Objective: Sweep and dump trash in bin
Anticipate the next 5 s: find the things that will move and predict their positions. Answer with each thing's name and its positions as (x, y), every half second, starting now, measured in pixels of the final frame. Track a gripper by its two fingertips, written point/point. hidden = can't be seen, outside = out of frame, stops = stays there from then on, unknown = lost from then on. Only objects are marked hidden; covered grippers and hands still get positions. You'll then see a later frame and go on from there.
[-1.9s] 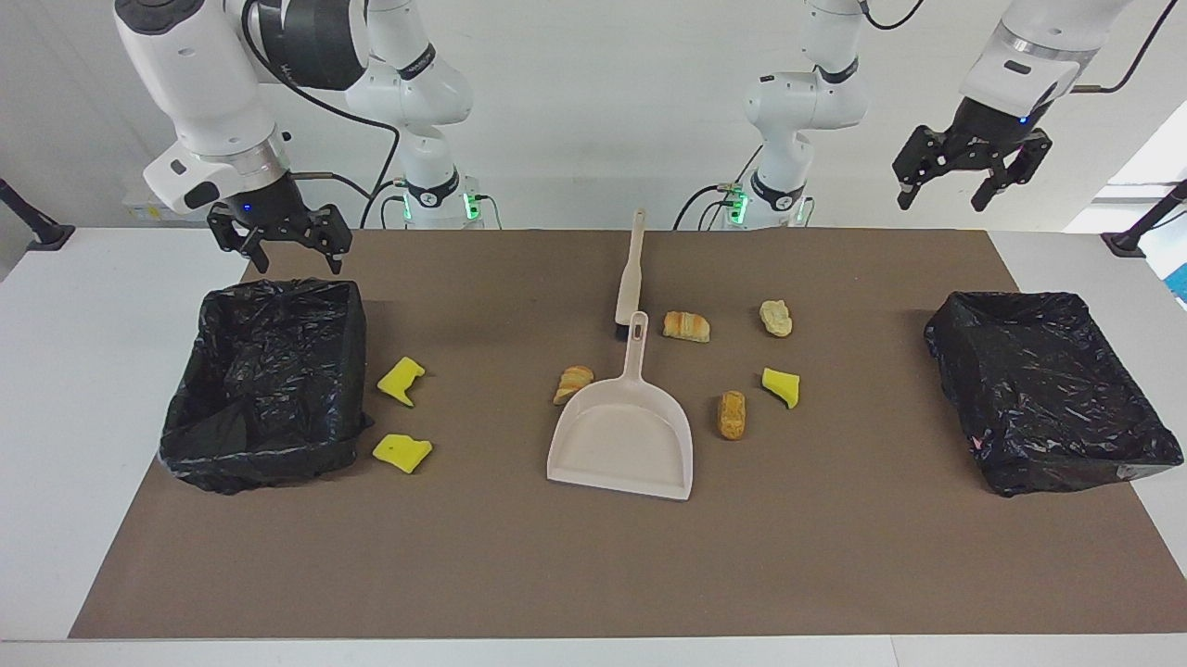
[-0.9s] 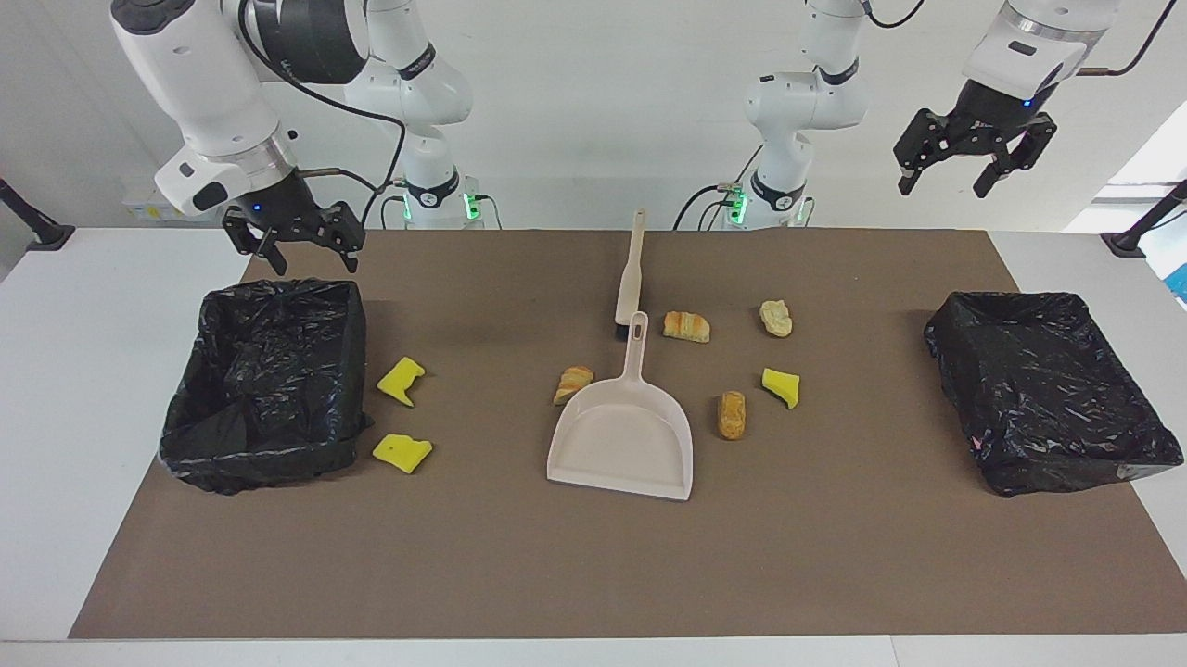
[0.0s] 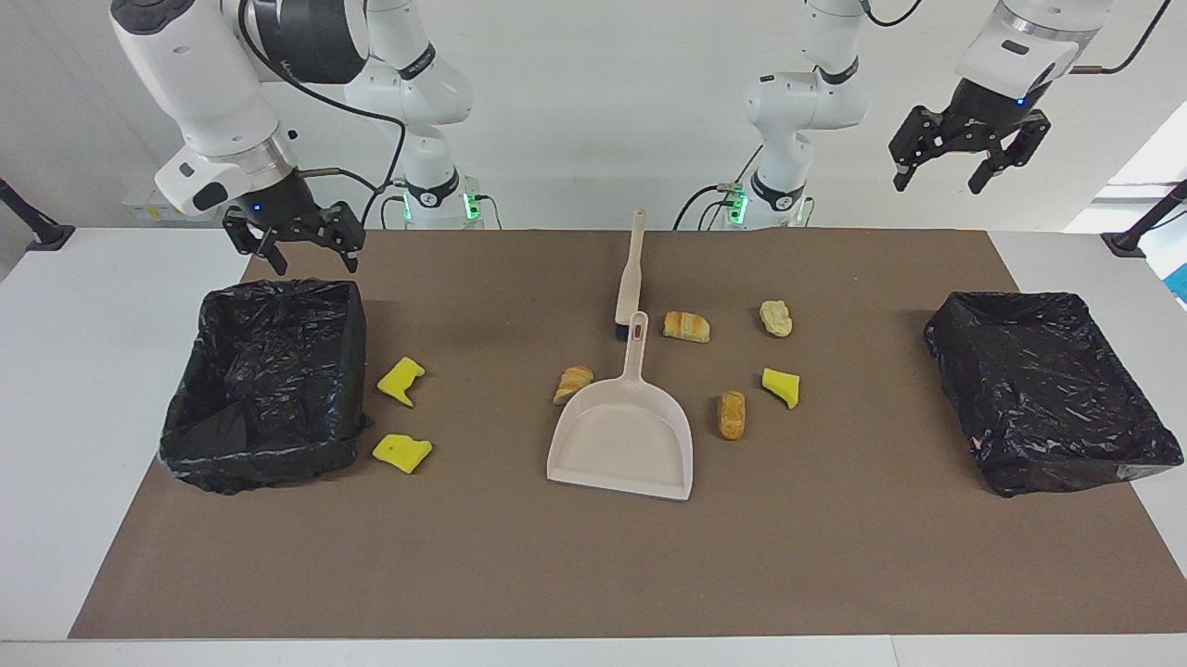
beige hand brush: (631, 283) (631, 283) (631, 283) (631, 283) (631, 283) (631, 283) (631, 283) (631, 283) (645, 286) (686, 299) (721, 313)
striped bread piece: (686, 326) (686, 326) (686, 326) (686, 326) (686, 326) (686, 326) (686, 326) (686, 326) (686, 326) (716, 328) (744, 330)
robot's left gripper: (901, 184)/(970, 185) (888, 189)/(957, 191) (852, 191)/(920, 197) (750, 200)/(808, 215) (657, 219)/(705, 230) (615, 237)/(657, 244) (618, 239)/(654, 246) (630, 244)/(642, 246) (654, 247)/(666, 247) (695, 258)/(707, 256) (703, 266)/(715, 264)
robot's right gripper: (286, 270)/(351, 268) (286, 270)/(351, 268) (286, 270)/(351, 268) (286, 270)/(351, 268) (288, 272)/(353, 270) (295, 271)/(359, 269) (298, 270)/(361, 268) (301, 272)/(365, 269) (352, 285)/(415, 281) (460, 336)/(518, 335) (564, 348)/(618, 352)

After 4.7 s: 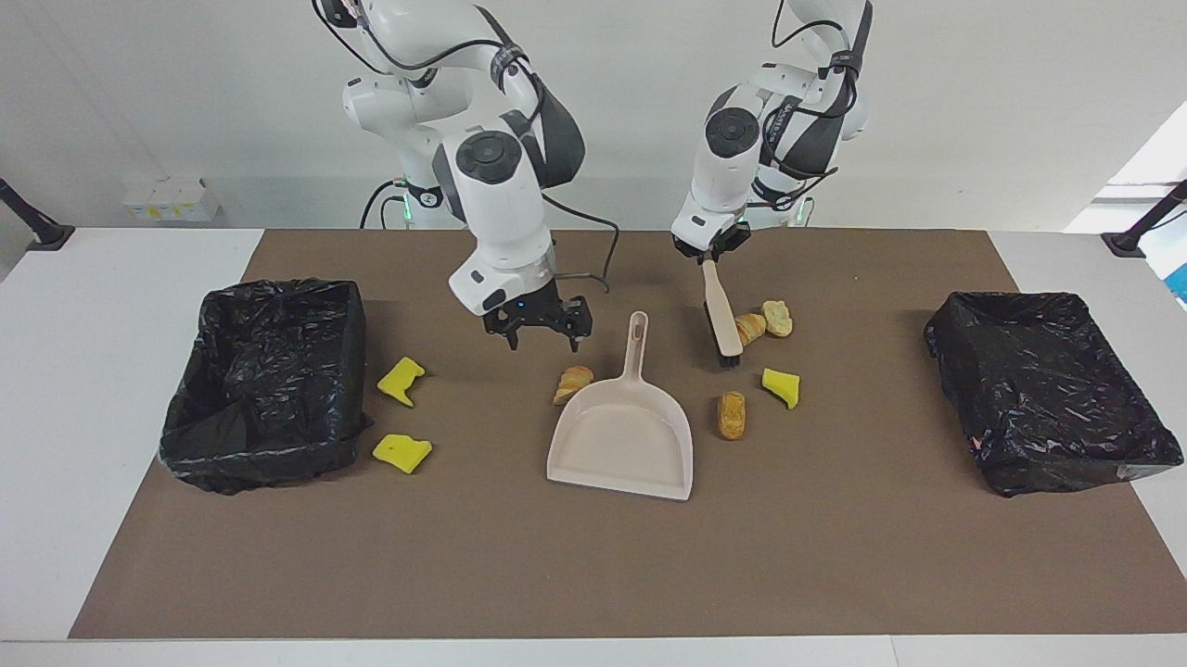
beige dustpan: (621, 428) (621, 428) (621, 428) (624, 426) (627, 424) (627, 424) (629, 421) (626, 417) (598, 403) (544, 367) (513, 362)
beige hand brush: (718, 309) (724, 316) (731, 322) (750, 341) (779, 376) (789, 398) (798, 404) (802, 409) (796, 419) (783, 418) (777, 415)
robot's left gripper: (699, 262)/(711, 260) (707, 268)/(720, 267) (711, 271)/(724, 270) (735, 288)/(748, 287) (763, 329)/(777, 328) (775, 340)/(790, 340) (785, 342)/(799, 343) (786, 361)/(800, 362) (778, 360)/(793, 362) stops
robot's right gripper: (516, 347)/(571, 348) (585, 348)/(638, 354) (602, 358)/(652, 364) (603, 359)/(639, 363) (604, 354)/(633, 356) (602, 355)/(631, 353) (606, 351)/(623, 349) (554, 341)/(570, 334) (481, 325)/(493, 313) (436, 348)/(442, 333) (429, 354)/(430, 339)

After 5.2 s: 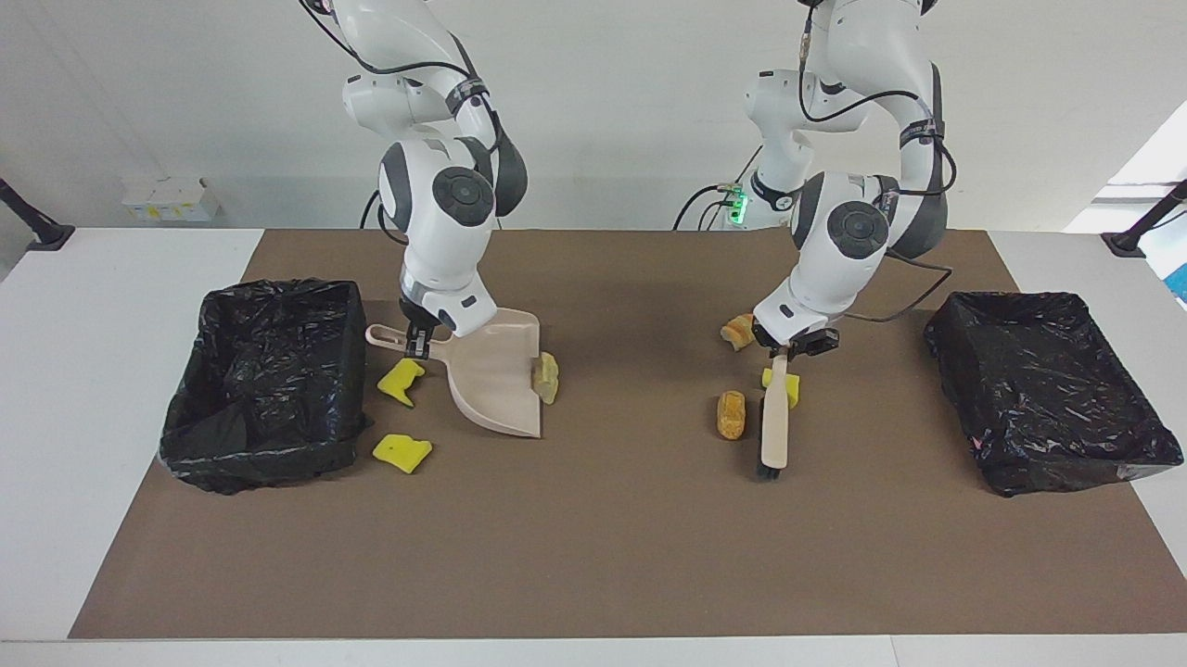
beige dustpan: (488, 367) (482, 369) (528, 367) (565, 365) (575, 363) (575, 365) (577, 367) (584, 367) (588, 367) (607, 368) (618, 369)
beige hand brush: (775, 415) (775, 415) (775, 415) (773, 411) (697, 370) (651, 345) (733, 321) (775, 309) (802, 300) (761, 310) (694, 332)
crusty bread slice: (545, 376) (538, 376) (582, 378) (619, 374) (629, 371) (606, 358) (600, 356) (606, 355) (610, 354) (630, 355) (603, 365)
striped bread piece: (744, 330) (744, 330) (744, 330) (744, 330) (744, 330) (744, 330) (744, 330) (744, 330) (744, 330) (721, 340) (649, 344)
golden bread roll: (731, 415) (731, 415) (731, 415) (731, 415) (664, 392) (620, 385) (611, 383) (617, 382) (621, 382) (641, 383) (645, 382)
pale bread piece: hidden hidden hidden hidden (775, 317) (775, 317) (775, 317) (775, 317) (775, 317) (753, 332) (685, 356)
yellow sponge piece: (781, 385) (781, 385) (781, 385) (781, 385) (781, 385) (781, 385) (781, 384) (780, 376) (779, 371) (775, 375) (756, 398)
robot's left gripper: (773, 356)/(787, 358) (774, 356)/(788, 358) (774, 355)/(788, 357) (735, 333)/(749, 336) (657, 298)/(669, 301) (634, 283)/(647, 285) (718, 262)/(731, 260) (759, 254)/(771, 248) (767, 252)/(778, 245) (725, 273)/(735, 267) (667, 298)/(678, 294)
robot's right gripper: (408, 357)/(410, 341) (432, 357)/(434, 342) (481, 353)/(482, 339) (504, 356)/(504, 342) (500, 359)/(500, 345) (499, 364)/(499, 350) (500, 371)/(499, 357) (511, 372)/(510, 358) (511, 372)/(510, 359) (530, 375)/(530, 361) (542, 373)/(541, 360)

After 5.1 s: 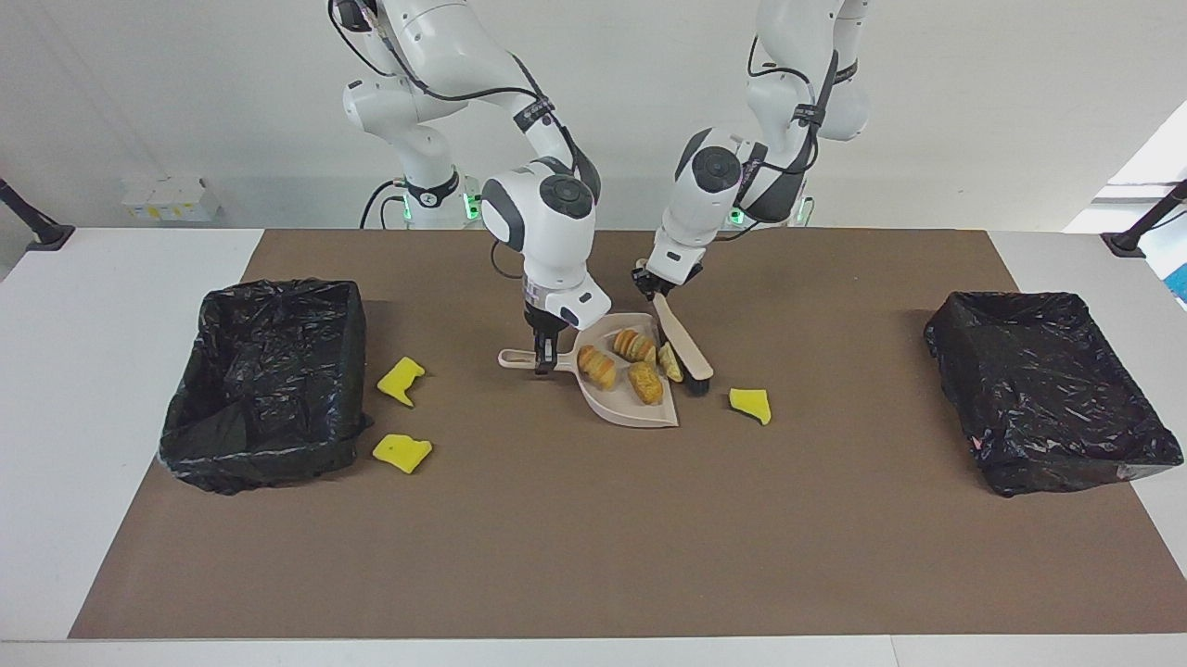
beige dustpan: (619, 369) (619, 369) (618, 371) (614, 374) (607, 369) (603, 367) (610, 372) (601, 374) (592, 380) (585, 378) (508, 373)
beige hand brush: (679, 337) (662, 331) (660, 313) (731, 335) (796, 364) (782, 373) (676, 333) (650, 309) (665, 285) (652, 259) (647, 266)
crusty bread slice: (595, 367) (595, 372) (595, 374) (595, 376) (586, 371) (583, 367) (588, 379) (579, 385) (570, 389) (562, 387) (484, 380)
striped bread piece: (632, 345) (618, 343) (612, 345) (616, 348) (609, 343) (605, 341) (603, 348) (587, 350) (579, 354) (573, 350) (500, 340)
golden bread roll: (645, 382) (640, 384) (636, 387) (636, 393) (627, 389) (624, 388) (625, 396) (614, 400) (605, 405) (596, 406) (517, 402)
pale bread piece: (670, 361) (652, 359) (645, 359) (647, 367) (638, 363) (635, 362) (629, 363) (623, 368) (623, 374) (618, 374) (546, 369)
yellow sponge piece: (751, 404) (751, 404) (751, 404) (751, 404) (751, 404) (750, 404) (646, 360) (619, 345) (621, 350) (616, 348) (548, 341)
robot's left gripper: (652, 299)/(663, 296) (630, 286)/(642, 285) (637, 264)/(649, 262) (704, 286)/(716, 283) (783, 316)/(796, 315) (751, 314)/(764, 317) (678, 283)/(690, 286) (646, 260)/(658, 262) (653, 236)/(666, 235) (637, 214)/(648, 212) (632, 227)/(643, 226)
robot's right gripper: (542, 373)/(541, 360) (542, 373)/(541, 360) (541, 372)/(541, 359) (540, 369)/(541, 356) (530, 360)/(532, 346) (531, 360)/(533, 347) (536, 365)/(537, 352) (525, 371)/(526, 358) (516, 375)/(517, 362) (495, 371)/(497, 357) (422, 358)/(427, 343)

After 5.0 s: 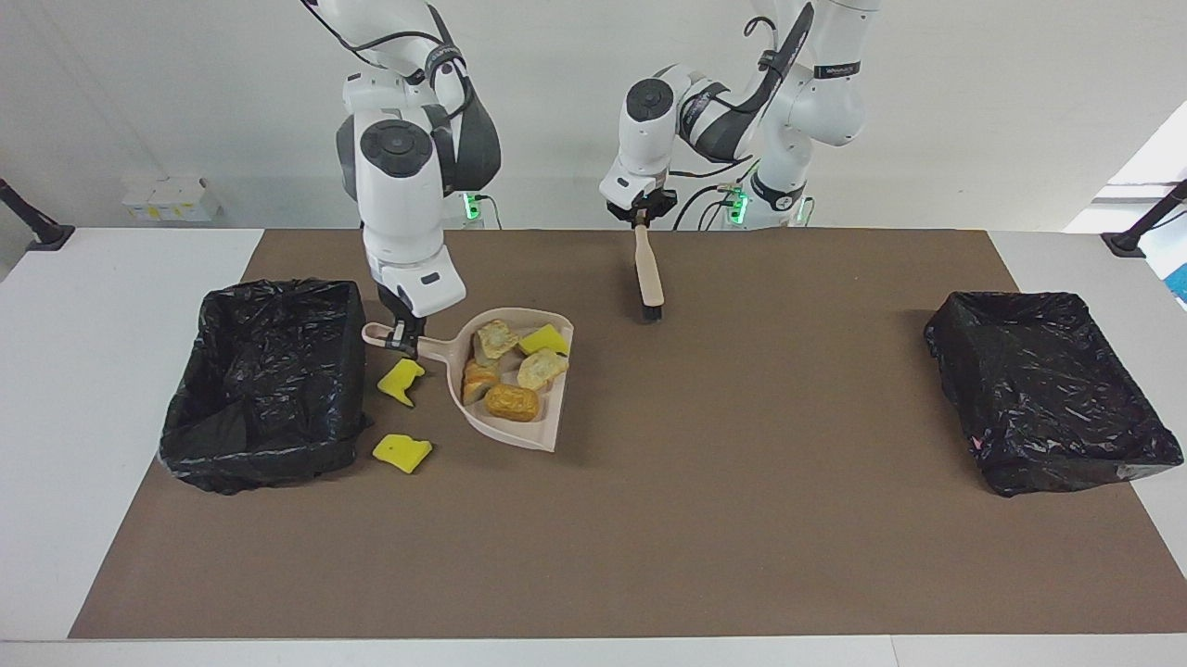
beige dustpan: (503, 372) (411, 355) (341, 337) (266, 325) (202, 321) (192, 316) (236, 316) (311, 329) (400, 373) (524, 398) (593, 421)
crusty bread slice: (478, 380) (387, 367) (318, 351) (244, 338) (232, 344) (276, 354) hidden hidden (289, 356) stops
striped bread piece: (495, 339) (403, 323) (332, 307) (263, 295) (249, 340) (261, 384) stops
golden bread roll: (512, 402) (421, 388) (354, 371) (281, 360) (277, 379) (312, 397) stops
pale bread piece: (542, 369) (454, 353) (385, 334) (315, 326) (298, 326) (320, 330) hidden hidden (321, 332) stops
yellow sponge piece: (543, 341) (456, 324) (386, 305) (316, 297) hidden hidden hidden (245, 363) stops
robot's left gripper: (631, 227)/(643, 226) (627, 231)/(639, 230) (615, 235)/(649, 233) (625, 255)/(673, 253) (724, 247)/(782, 246) (836, 194)/(902, 196) (866, 204)/(934, 205) (877, 200)/(945, 202) stops
robot's right gripper: (416, 358)/(422, 342) (319, 345)/(326, 329) (209, 328)/(215, 311) (98, 305)/(105, 288) (69, 290)/(75, 272) (72, 280)/(78, 261) (125, 274)/(134, 257) (200, 294)/(214, 279) (314, 309)/(332, 299) (476, 324)/(493, 318) (567, 345)/(584, 342)

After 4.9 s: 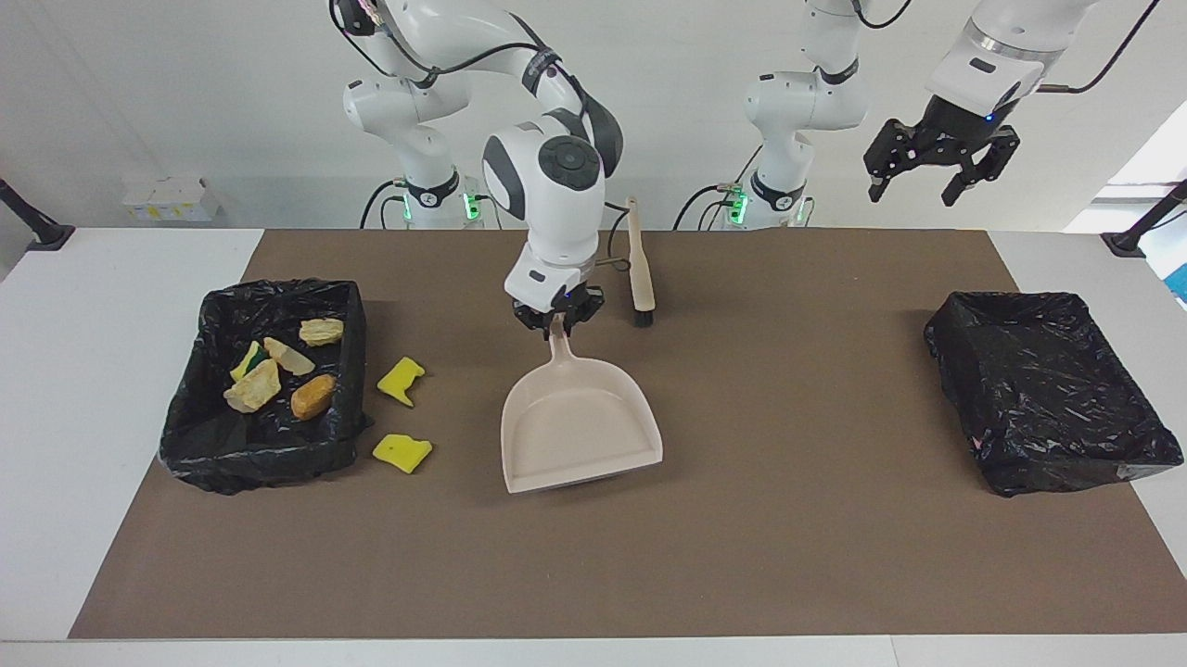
beige dustpan: (577, 415) (650, 442) (662, 450) stops
beige hand brush: (640, 272) hidden hidden (640, 272) (640, 272) (640, 272) (640, 272) (621, 273) (543, 286) (466, 325) (407, 345)
robot's left gripper: (878, 196)/(947, 199) (878, 196)/(946, 199) (878, 196)/(946, 199) (878, 196)/(946, 199) (878, 196)/(946, 199) (870, 198)/(939, 202) (770, 271)/(833, 275) (688, 331)/(745, 331) (647, 366)/(699, 367) (629, 378)/(680, 380) (625, 384)/(671, 387)
robot's right gripper: (548, 337)/(566, 335) (628, 365)/(644, 364) (632, 373)/(664, 373) (619, 327)/(671, 326) (622, 269)/(670, 270) (618, 236)/(660, 236) (615, 231)/(640, 232) (622, 230)/(634, 231) (569, 234)/(581, 239) (495, 270)/(507, 275) (382, 299)/(396, 303)

